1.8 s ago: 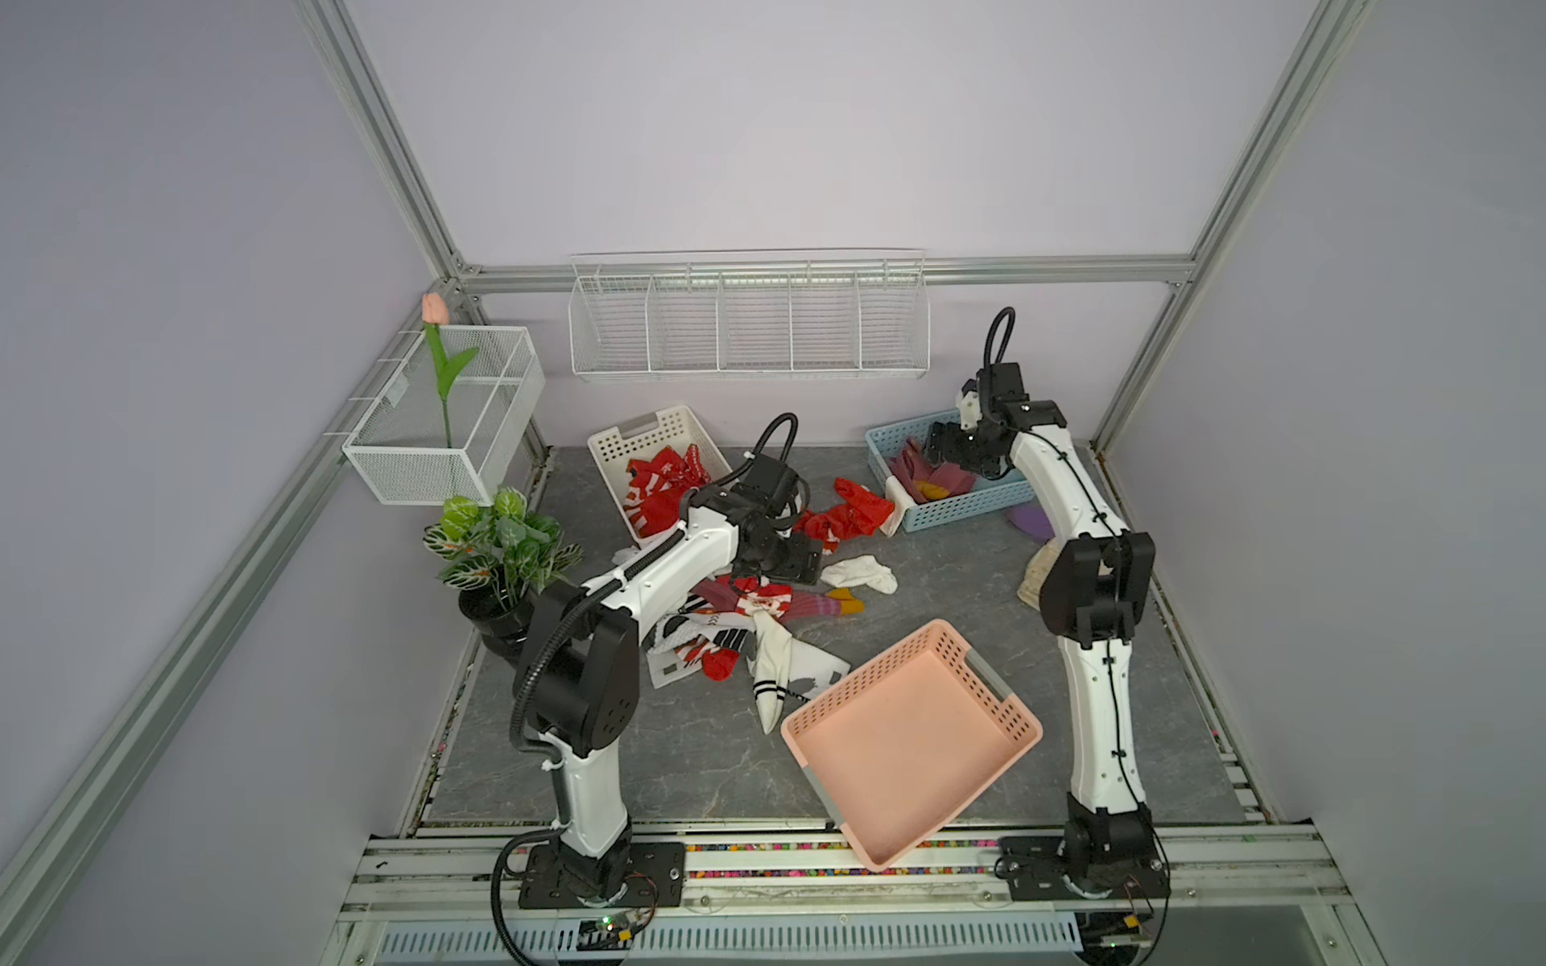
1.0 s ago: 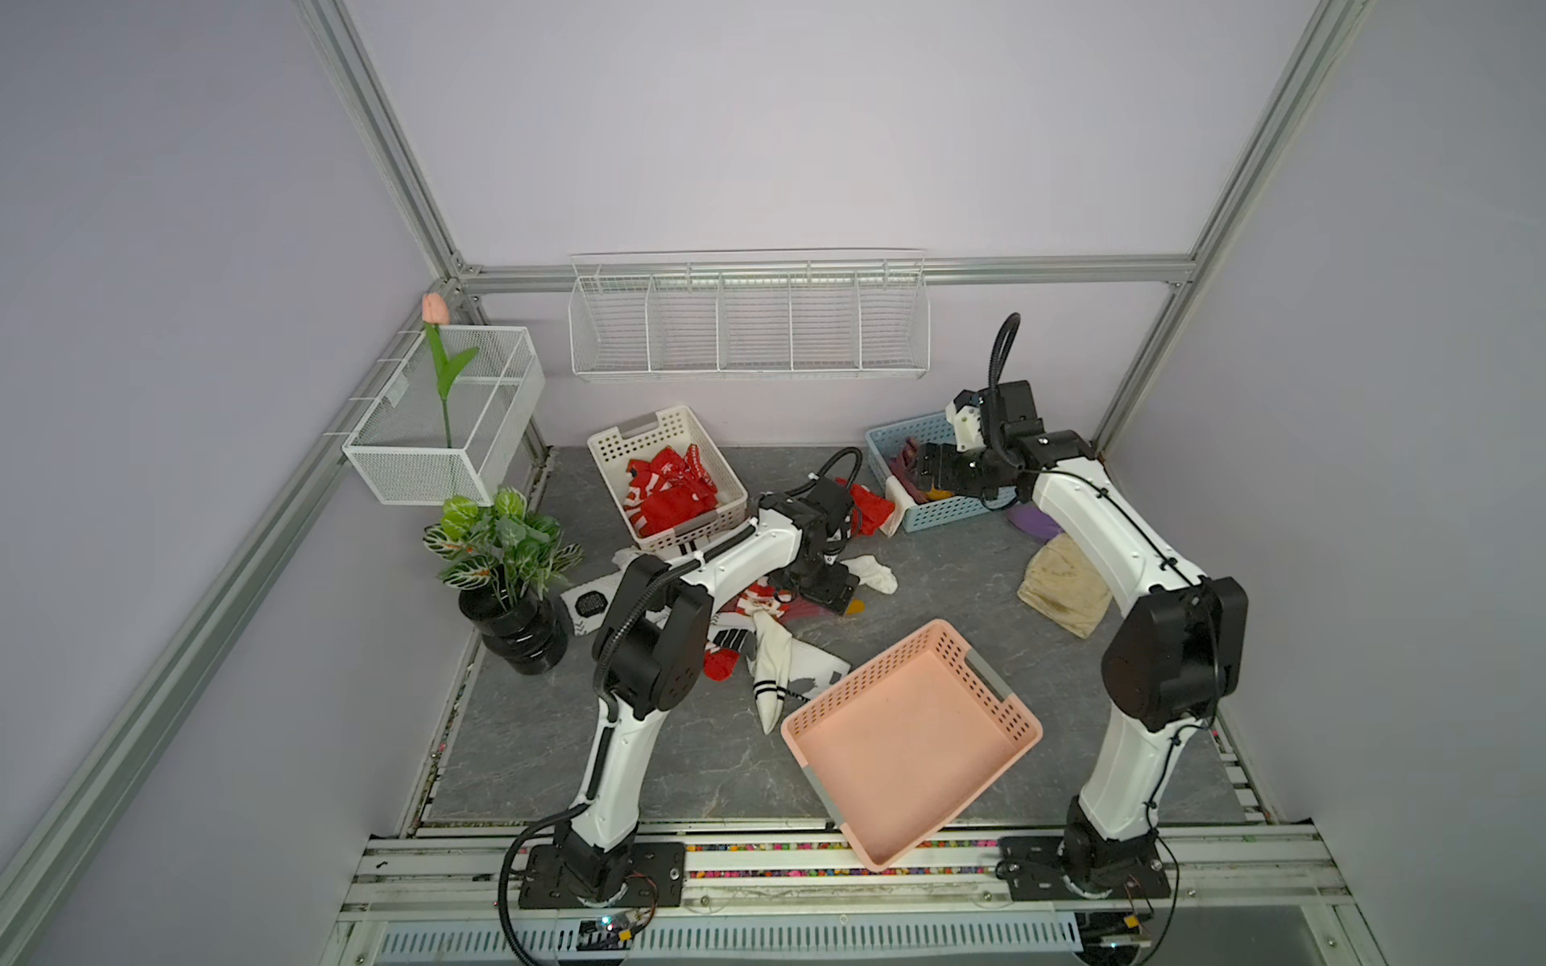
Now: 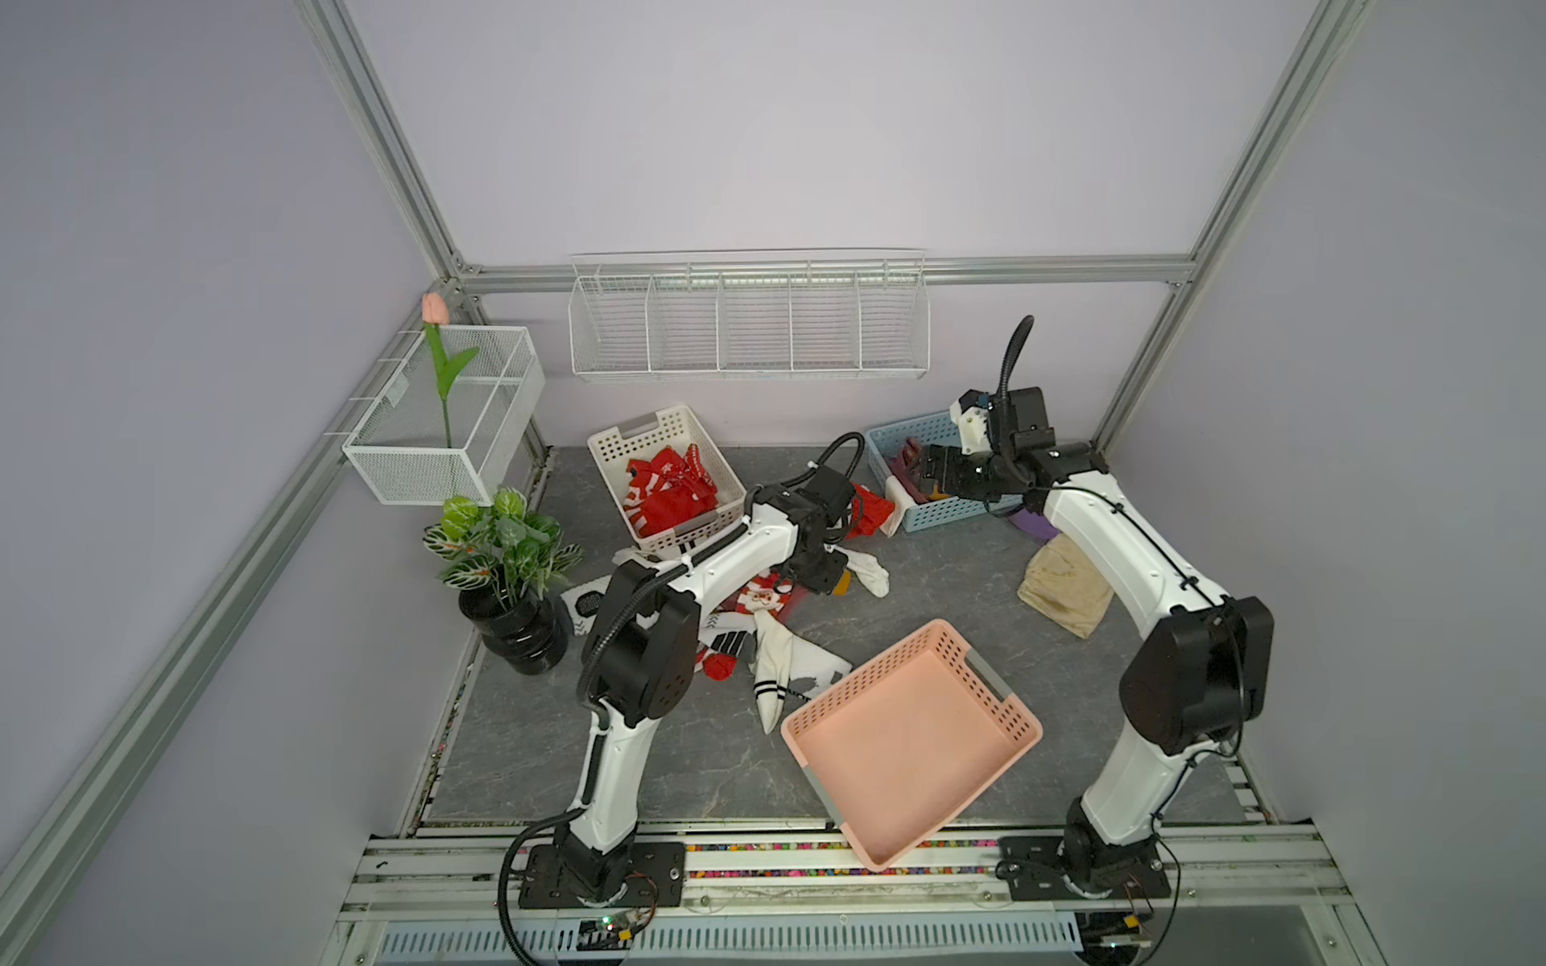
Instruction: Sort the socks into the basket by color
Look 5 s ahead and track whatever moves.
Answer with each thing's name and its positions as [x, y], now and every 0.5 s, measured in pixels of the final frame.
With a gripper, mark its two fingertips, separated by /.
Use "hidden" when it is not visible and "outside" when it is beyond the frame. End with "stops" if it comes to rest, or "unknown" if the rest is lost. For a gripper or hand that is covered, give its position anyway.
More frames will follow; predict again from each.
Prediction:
maroon sock with yellow toe: [795, 587] [801, 548] [807, 508] [816, 488] [829, 481] [861, 485] [920, 458] [943, 447] [935, 462] stops
robot's left gripper: [820, 581]/[820, 581] [821, 524]/[821, 524] [810, 460]/[810, 460] [838, 442]/[838, 442] [848, 447]/[848, 447] [797, 462]/[833, 449] [763, 494]/[807, 483] [747, 511]/[793, 502] [749, 522]/[795, 514] [759, 524]/[804, 518] [774, 524]/[818, 518]
robot's right gripper: [910, 471]/[955, 477] [903, 475]/[944, 480] [849, 525]/[878, 519] [804, 522]/[832, 502] [821, 486]/[822, 485] [840, 495]/[841, 495] [914, 437]/[916, 437] [947, 412]/[949, 412] [935, 442]/[939, 444] [931, 450]/[961, 465] [935, 448]/[973, 462]

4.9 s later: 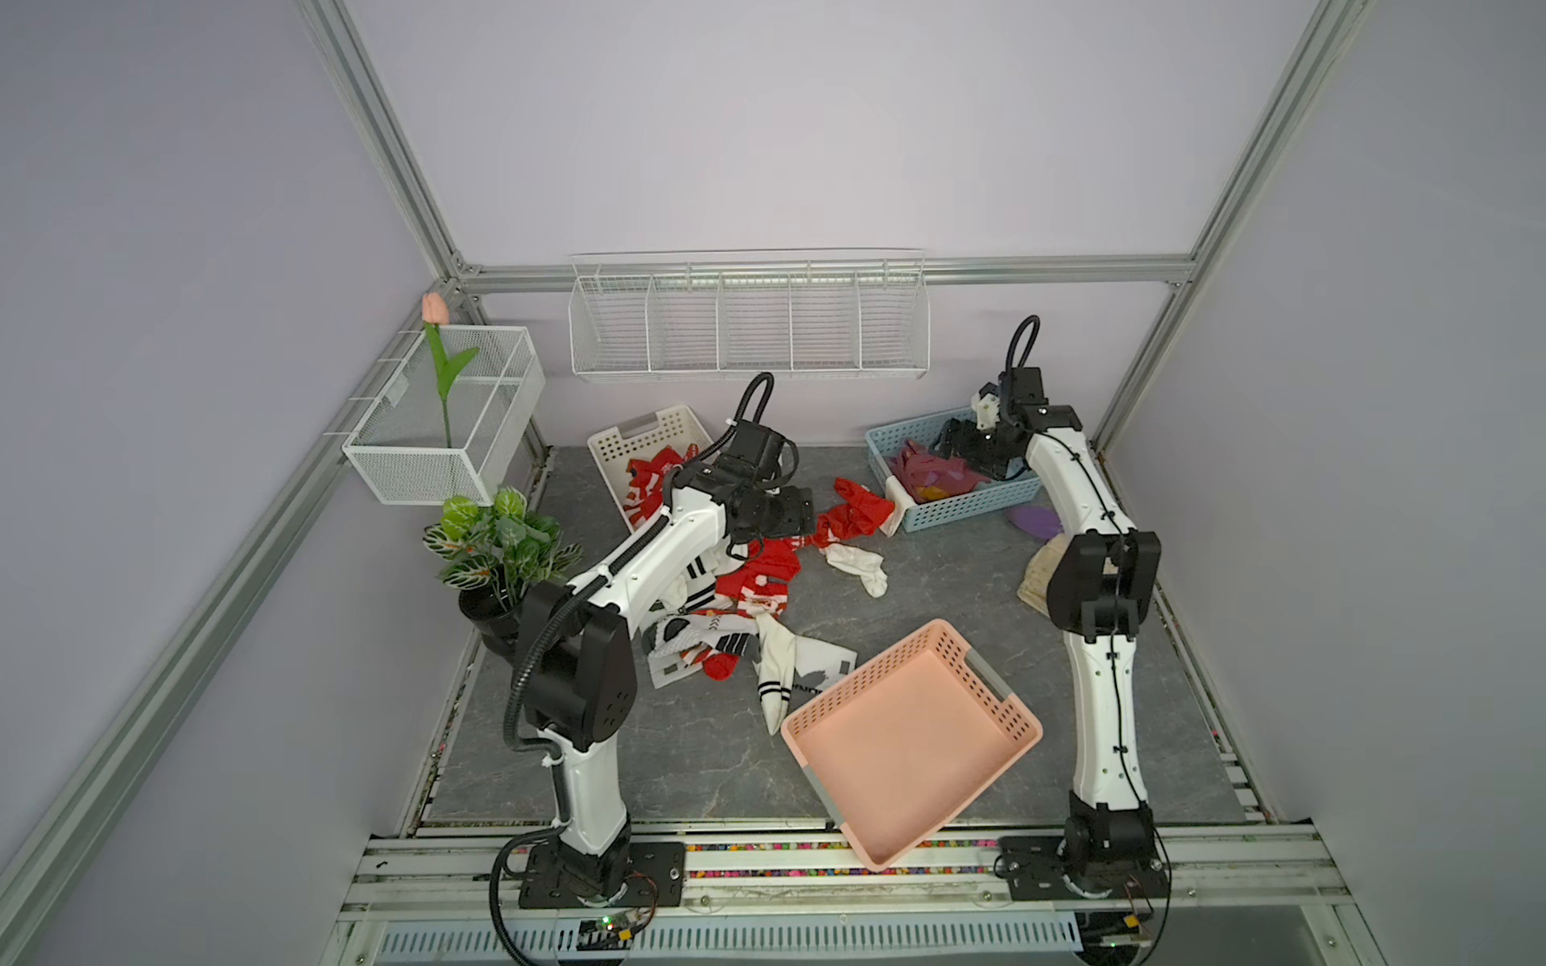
red patterned sock: [824, 524] [824, 524] [824, 524] [824, 526] [824, 527] [824, 529] [823, 529] [815, 530] [802, 528] stops
robot's left gripper: [771, 526]/[814, 520] [790, 514]/[831, 510] [812, 511]/[841, 511] [834, 519]/[834, 519] [835, 518]/[835, 518] [828, 499]/[846, 499] [813, 526]/[845, 528] [829, 532]/[829, 532] [829, 494]/[829, 494] [795, 486]/[795, 486] [691, 455]/[691, 455]
robot's right gripper: [935, 450]/[972, 465] [934, 453]/[976, 464] [923, 457]/[965, 467] [924, 462]/[966, 472] [911, 470]/[953, 477] [899, 481]/[940, 487] [896, 482]/[938, 487] [893, 482]/[935, 487] [873, 490]/[912, 494] stops

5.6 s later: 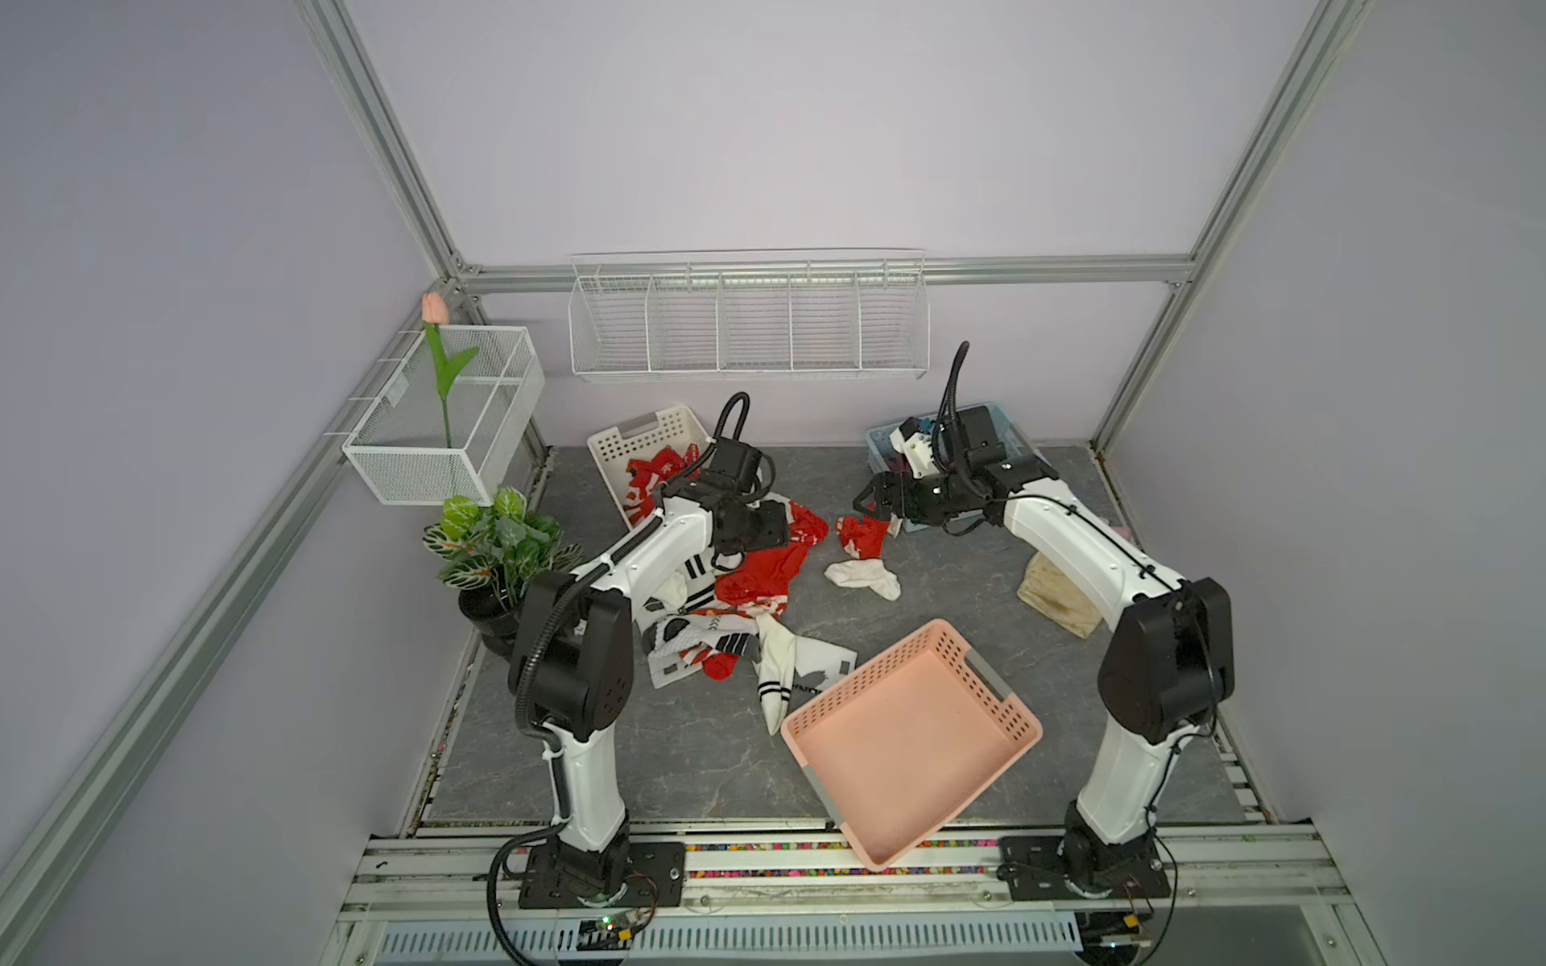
red sock: [761, 572] [758, 575] [758, 575] [760, 573] [755, 559] [714, 529] [674, 501] [672, 495] [670, 488] [672, 496] [674, 502]
robot's left gripper: [757, 537]/[786, 532] [743, 567]/[780, 564] [736, 581]/[774, 581] [757, 582]/[757, 582] [761, 548]/[761, 548] [724, 526]/[724, 526] [644, 495]/[644, 495] [632, 482]/[632, 482] [624, 456]/[624, 456] [627, 468]/[649, 454] [622, 473]/[650, 454]

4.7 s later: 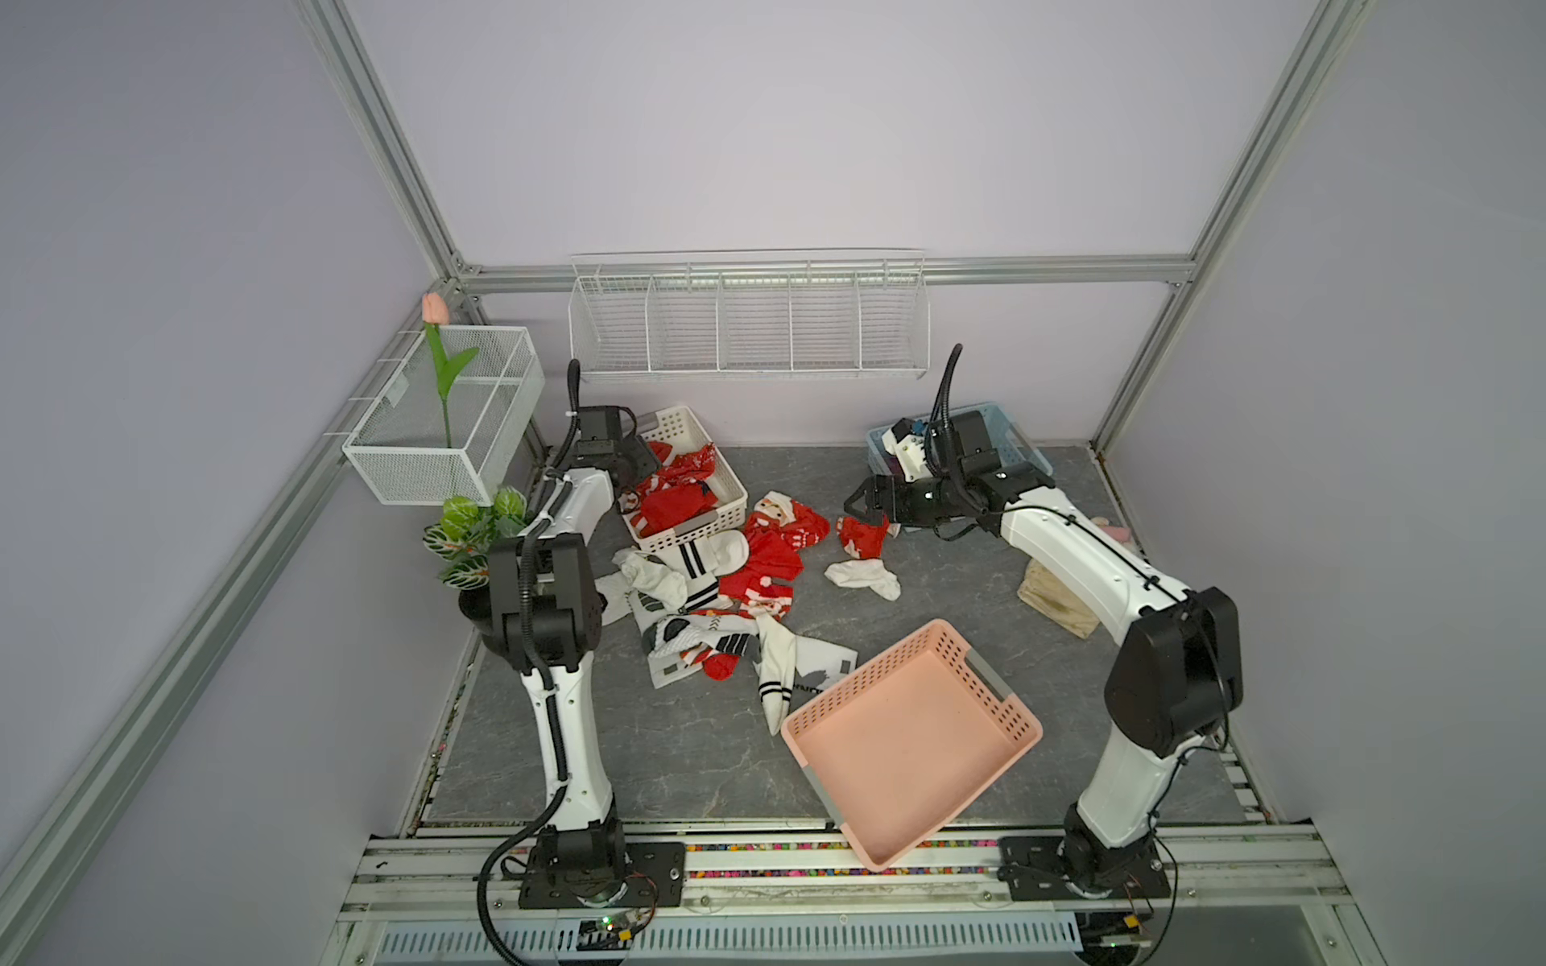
red sock with white markings: [862, 534] [862, 534] [862, 534] [857, 539] [845, 522] [834, 505] [823, 505] [820, 508] [811, 507] [768, 491] [690, 467]
robot's left gripper: [626, 474]/[650, 457] [637, 481]/[667, 463] [684, 504]/[718, 489] [722, 526]/[758, 515] [753, 536]/[790, 530] [790, 533]/[825, 534] [800, 526]/[833, 528] [822, 519]/[822, 519] [814, 520]/[814, 520] [769, 495]/[769, 495] [674, 464]/[674, 464]
robot's right gripper: [847, 505]/[885, 508] [838, 521]/[879, 520] [841, 525]/[883, 518] [851, 539]/[864, 537] [842, 515]/[853, 514] [832, 505]/[840, 507] [819, 505]/[826, 508] [813, 507]/[822, 511] [807, 501]/[830, 512] [840, 479]/[865, 489] [850, 485]/[878, 492]

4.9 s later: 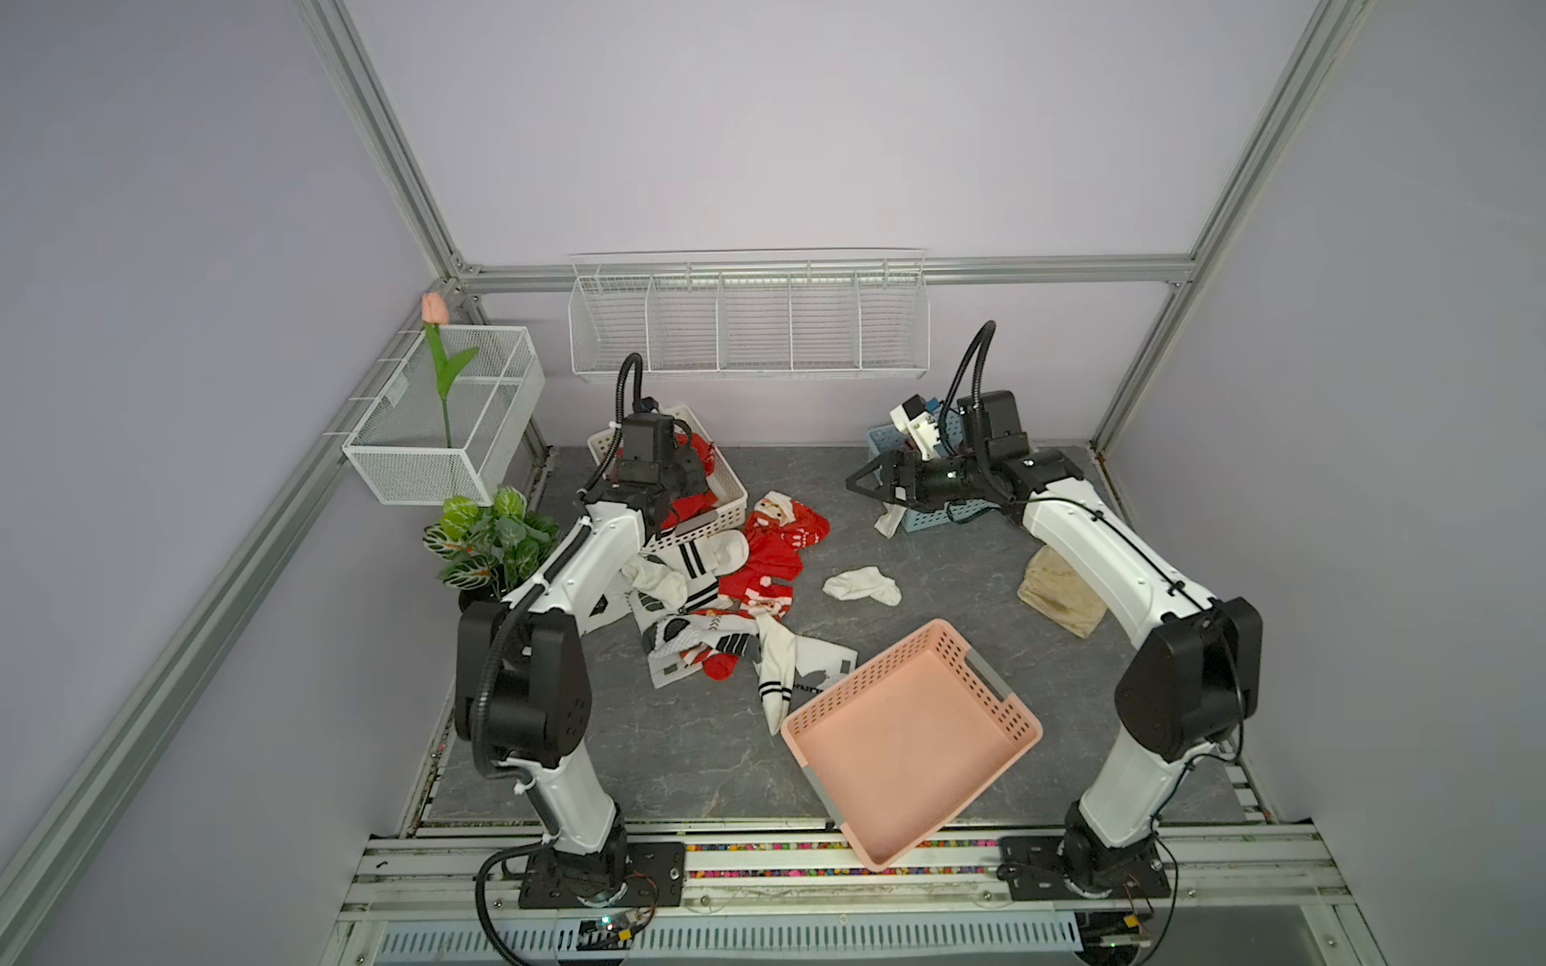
plain white ankle sock: [862, 584] [862, 584] [862, 584] [862, 584] [862, 584] [859, 587] [855, 575] [851, 551] [864, 595] [882, 683] [896, 703]
robot's left gripper: [685, 465]/[685, 465] [672, 471]/[672, 471] [662, 487]/[692, 478] [656, 472]/[692, 460] [675, 488]/[713, 477] [696, 511]/[736, 501] [702, 516]/[741, 507] [713, 534]/[753, 527] [731, 565]/[771, 560] [745, 591]/[785, 588] [753, 614]/[794, 612]
robot's right gripper: [849, 483]/[877, 491] [851, 487]/[879, 493] [851, 491]/[880, 496] [847, 511]/[880, 514] [841, 577]/[882, 568] [851, 597]/[895, 582] [869, 588]/[873, 586] [867, 545]/[870, 544] [881, 595]/[883, 594] [894, 680]/[902, 677] [875, 686]/[924, 670]

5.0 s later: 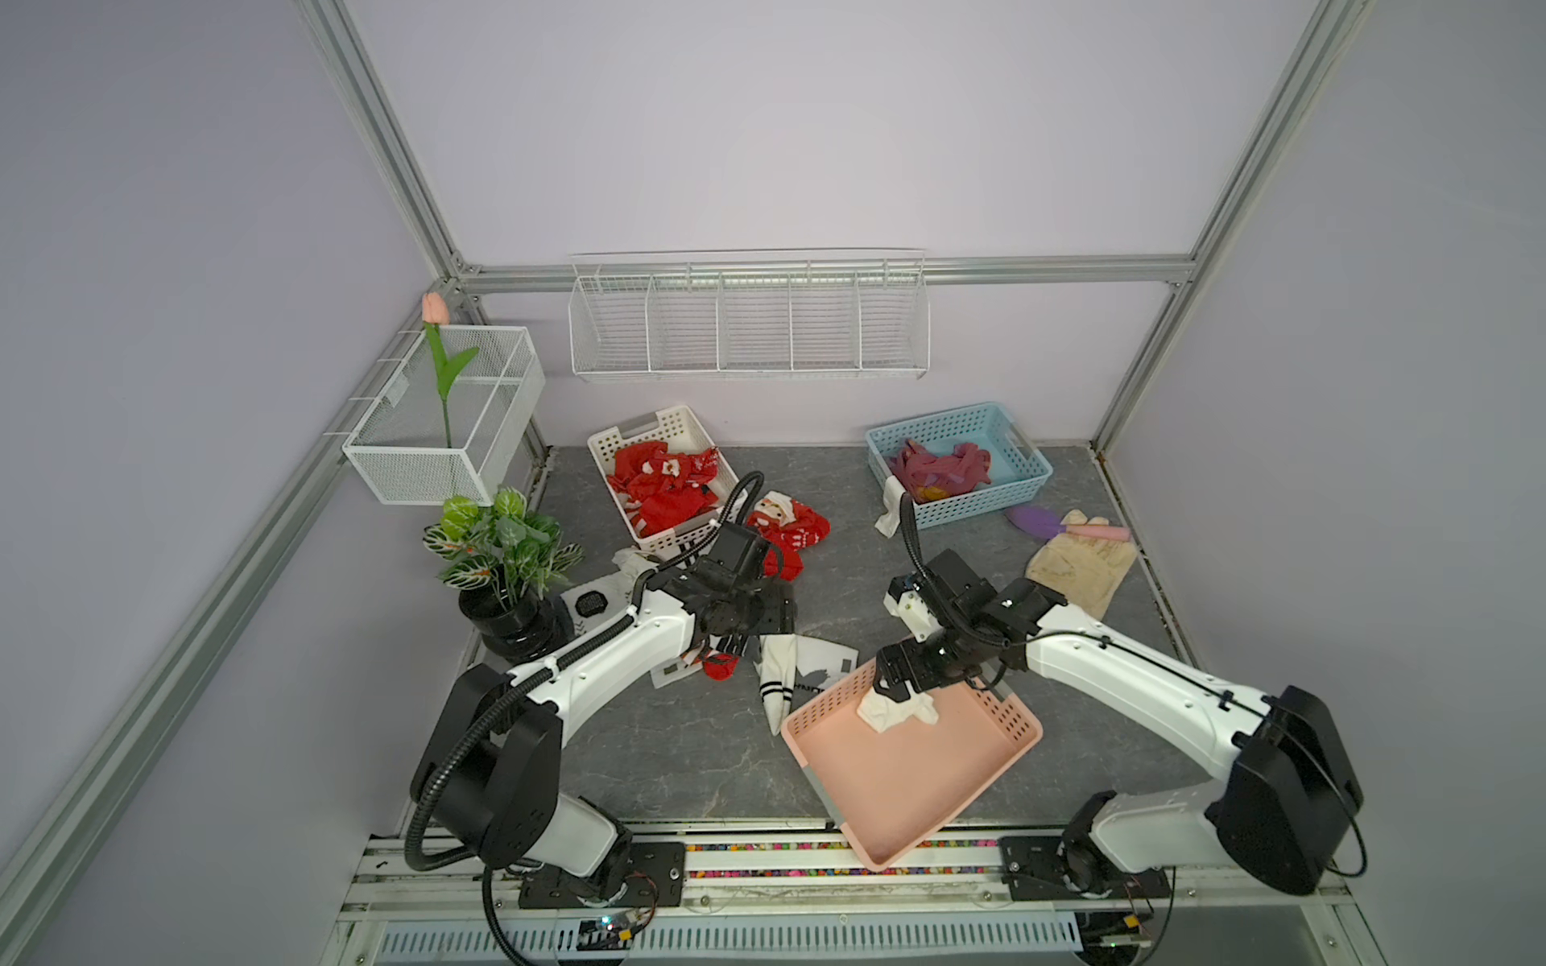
white sock with black stripes: [775, 671] [778, 671] [786, 663] [790, 640] [792, 638] [794, 636] [795, 641] [799, 640] [812, 614] [858, 635] [884, 698]
robot's left gripper: [753, 614]/[794, 612] [764, 621]/[805, 621] [783, 623]/[783, 623] [791, 569]/[791, 569] [803, 560]/[806, 560] [766, 581]/[804, 580] [727, 589]/[768, 583] [722, 596]/[763, 590] [723, 594]/[765, 588] [731, 593]/[773, 586] [737, 595]/[779, 589]
robot's right gripper: [875, 686]/[924, 670] [867, 662]/[920, 644] [870, 655]/[921, 639] [868, 650]/[918, 635] [869, 641]/[919, 628] [839, 619]/[882, 608] [793, 613]/[834, 600] [805, 613]/[812, 611] [801, 560]/[802, 560] [858, 609]/[860, 608] [871, 684]/[901, 667]

